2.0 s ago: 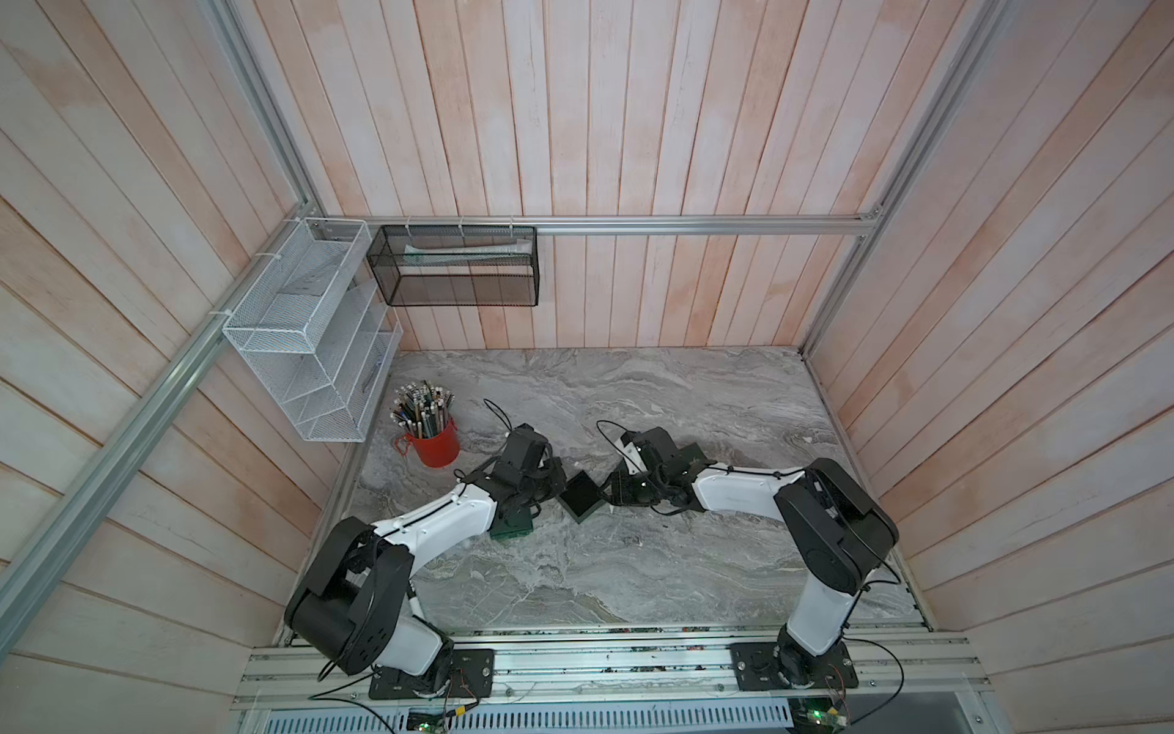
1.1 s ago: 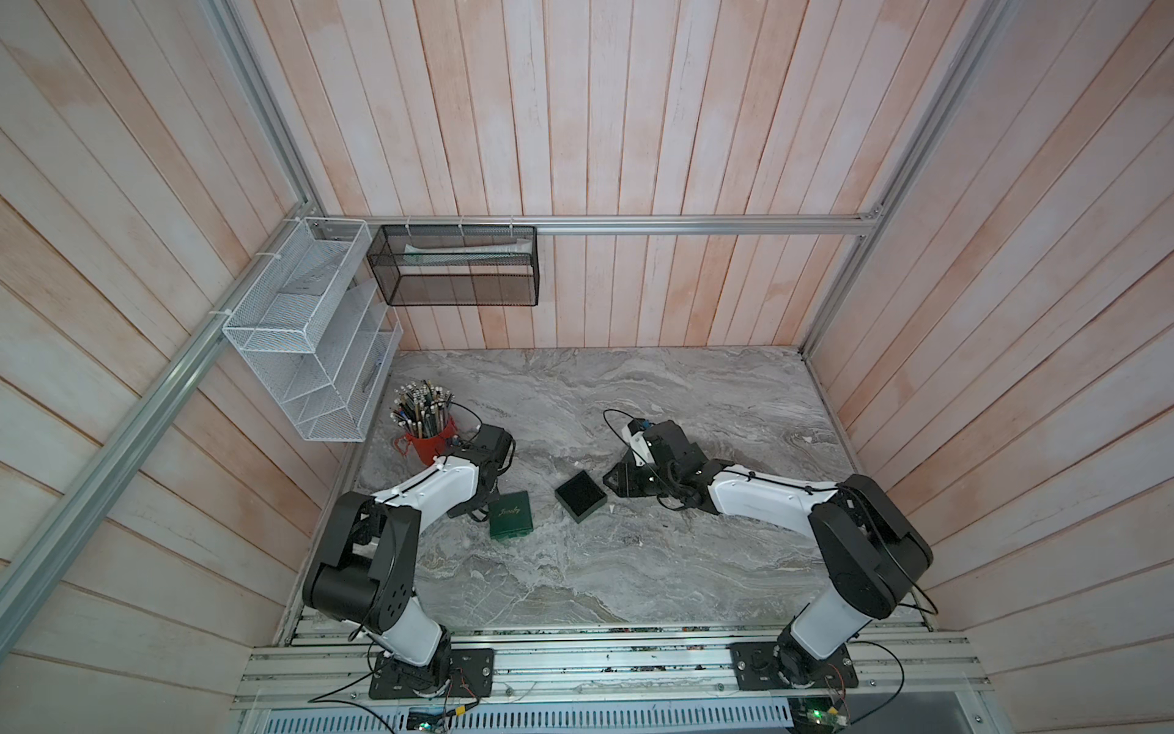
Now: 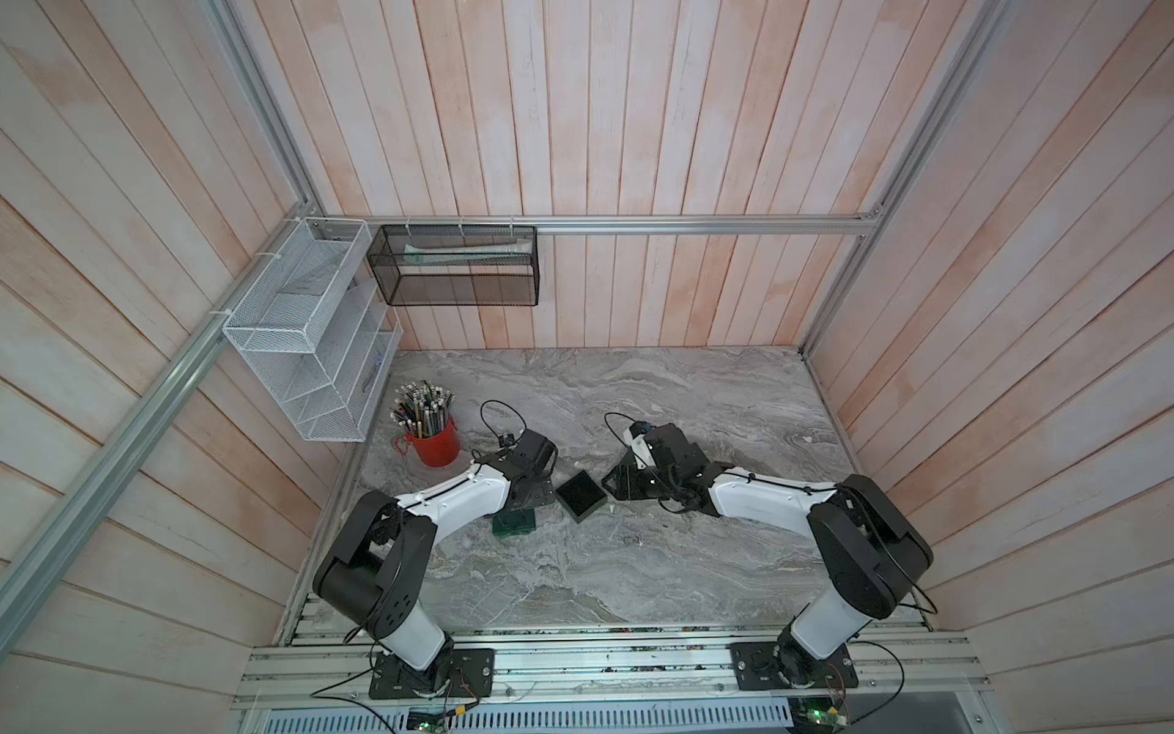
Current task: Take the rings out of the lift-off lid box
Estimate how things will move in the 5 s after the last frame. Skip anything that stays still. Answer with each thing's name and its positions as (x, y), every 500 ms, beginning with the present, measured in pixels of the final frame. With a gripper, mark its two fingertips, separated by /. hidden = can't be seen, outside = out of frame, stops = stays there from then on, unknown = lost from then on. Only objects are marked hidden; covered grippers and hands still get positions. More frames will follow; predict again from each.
green box lid: (514, 512) (511, 513) (510, 514) (516, 512) (518, 512) (521, 513) (527, 508) (559, 487) (575, 491) stops
robot's left gripper: (497, 503)/(540, 493) (492, 503)/(535, 491) (489, 515)/(531, 501) (495, 508)/(537, 496) (499, 508)/(538, 500) (501, 515)/(539, 508) (509, 497)/(545, 488) (542, 481)/(578, 472) (555, 489)/(592, 480) stops
robot's right gripper: (602, 483)/(624, 482) (599, 488)/(619, 487) (593, 493)/(611, 491) (586, 511)/(603, 508) (591, 494)/(608, 491) (603, 488)/(620, 487) (615, 487)/(633, 487) (643, 480)/(661, 481) (653, 482)/(671, 484) stops

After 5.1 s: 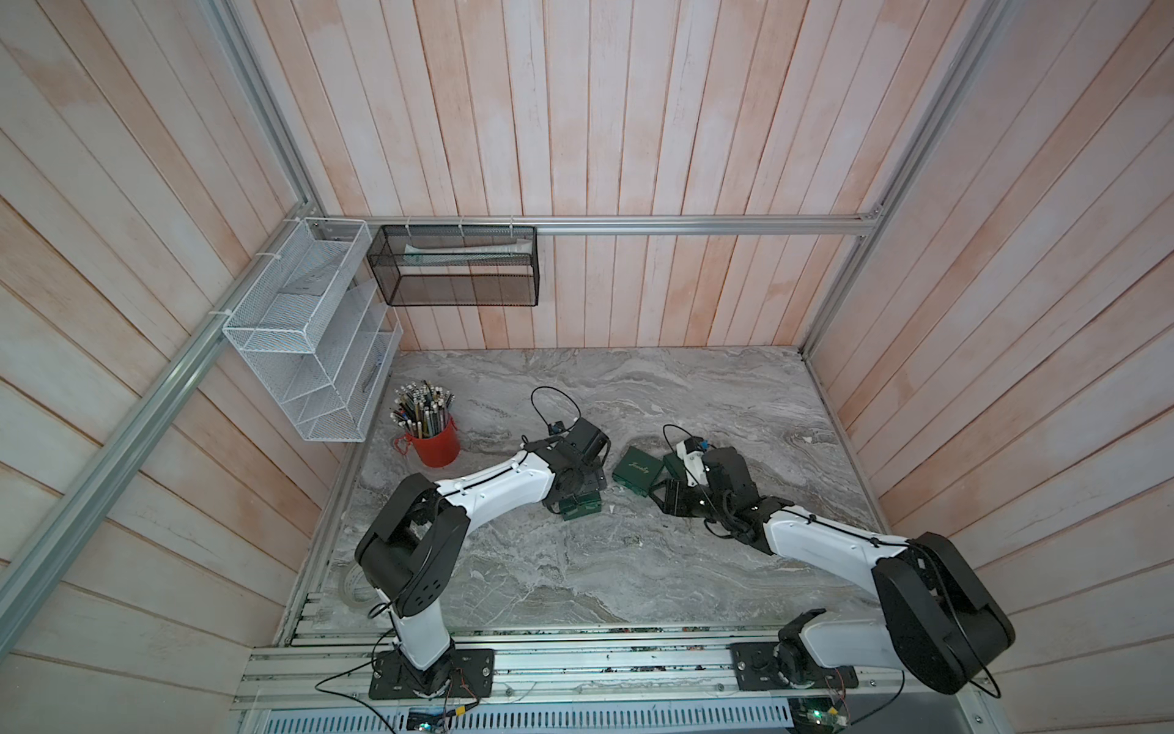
robot's left gripper: (558, 489)/(595, 478) (559, 490)/(596, 479) (560, 490)/(598, 480) (561, 492)/(601, 479) (563, 492)/(605, 477) (530, 496)/(566, 475) (540, 498)/(567, 476) (546, 502)/(568, 481) (554, 503)/(570, 487) (557, 505)/(573, 489) (563, 501)/(578, 486)
robot's right gripper: (649, 491)/(667, 492) (649, 492)/(666, 494) (648, 494)/(665, 495) (648, 495)/(665, 496) (645, 492)/(663, 492) (615, 476)/(636, 474) (594, 477)/(614, 477) (585, 484)/(605, 483) stops

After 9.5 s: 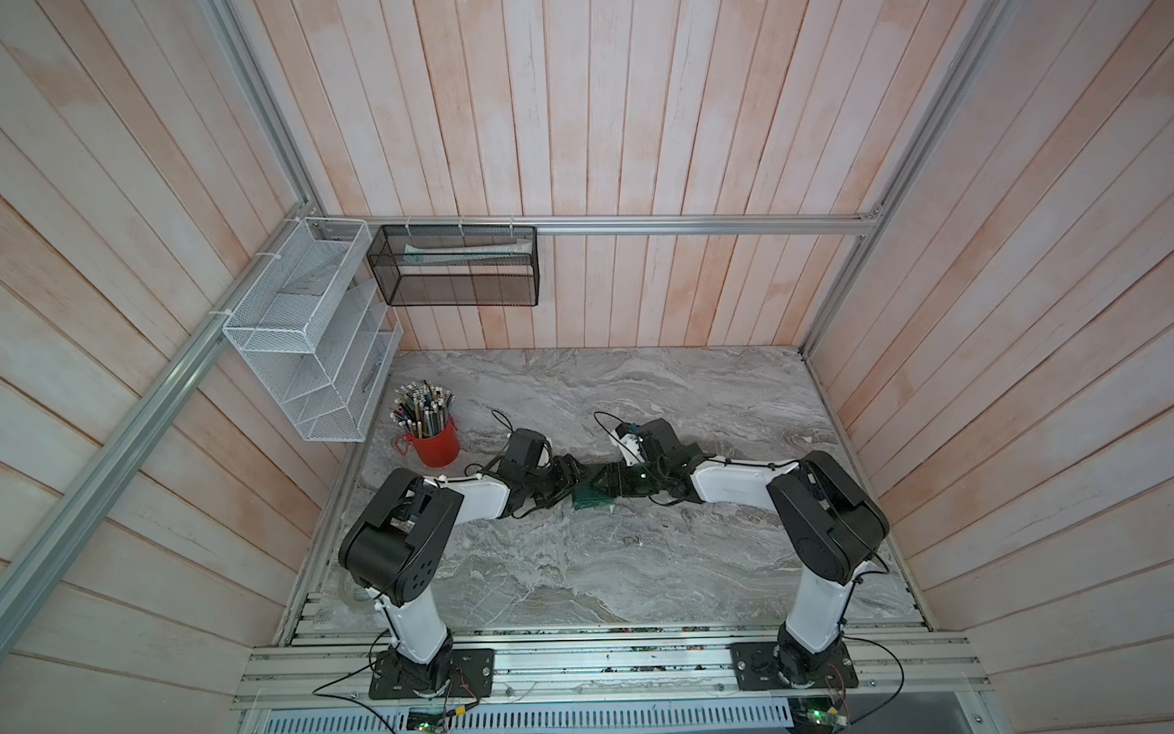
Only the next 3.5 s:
robot's left gripper: (572, 489)/(591, 474) (574, 488)/(589, 476) (569, 487)/(591, 471) (522, 448)/(555, 431) (426, 451)/(469, 432) (416, 459)/(461, 444) (416, 454)/(462, 443) (417, 448)/(462, 440)
robot's right gripper: (590, 486)/(607, 486) (592, 486)/(610, 486) (592, 482)/(611, 481) (621, 431)/(651, 432) (746, 431)/(790, 448) (776, 444)/(822, 464) (784, 445)/(829, 465) (765, 443)/(810, 456)

